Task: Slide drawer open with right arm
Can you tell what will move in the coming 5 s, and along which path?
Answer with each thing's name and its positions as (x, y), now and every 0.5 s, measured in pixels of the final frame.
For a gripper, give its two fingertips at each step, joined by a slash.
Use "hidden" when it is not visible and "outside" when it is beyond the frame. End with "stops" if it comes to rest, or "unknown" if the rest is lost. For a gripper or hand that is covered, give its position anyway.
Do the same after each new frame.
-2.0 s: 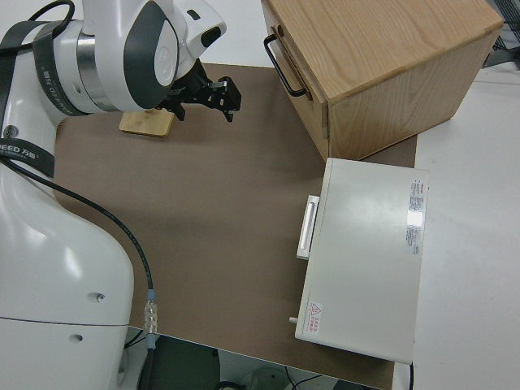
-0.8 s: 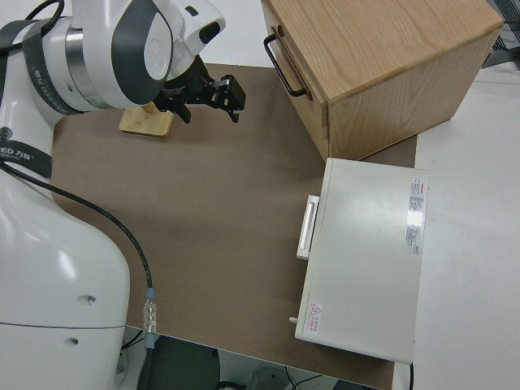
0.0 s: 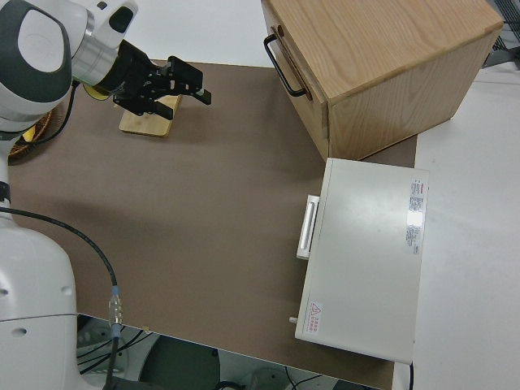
robot's right gripper: (214, 102)/(177, 115) (197, 96)/(173, 119) (210, 74)/(199, 105) (219, 48)/(218, 83) (244, 38)/(246, 72) (264, 44)/(270, 75) (273, 48)/(280, 78) (278, 45)/(283, 73) (284, 52)/(285, 60) (284, 54)/(285, 60) (266, 62)/(267, 67)

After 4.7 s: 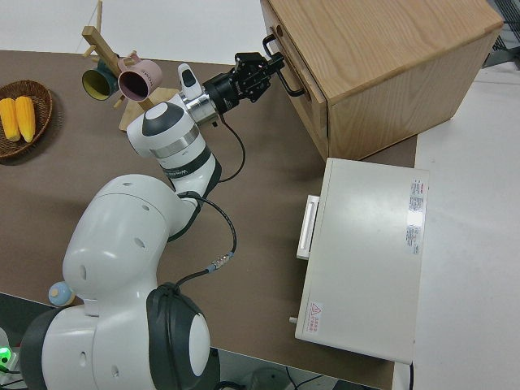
wooden drawer with black handle: (296, 72) (287, 75) (276, 80) (265, 85) (253, 90) (247, 93) (243, 94) stops
small green tissue pack: hidden (301, 82) (286, 89) (264, 100) (242, 111) (231, 117) (224, 120) stops
robot's right gripper: (282, 55)/(283, 60) (259, 66)/(260, 71) (234, 77)/(236, 83) (211, 89)/(214, 94) (197, 97)/(199, 102) (181, 105)/(184, 109) (174, 108)/(177, 113) (174, 110)/(177, 115) (157, 100)/(169, 116) (149, 99)/(164, 120) (145, 103)/(155, 124)

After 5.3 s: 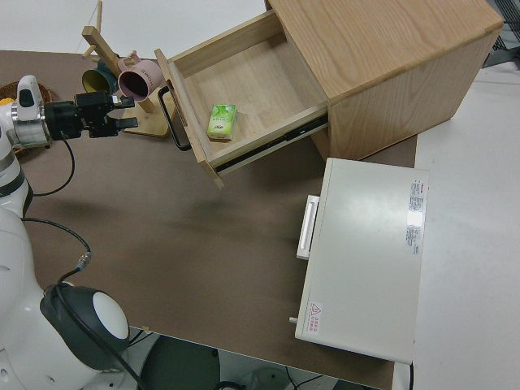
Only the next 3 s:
robot's right gripper: (135, 103)/(139, 122) (133, 106)/(124, 123) (146, 113)/(118, 121) (176, 114)/(135, 114) (217, 121)/(172, 119) (237, 124)/(190, 126) (245, 132)/(198, 133)

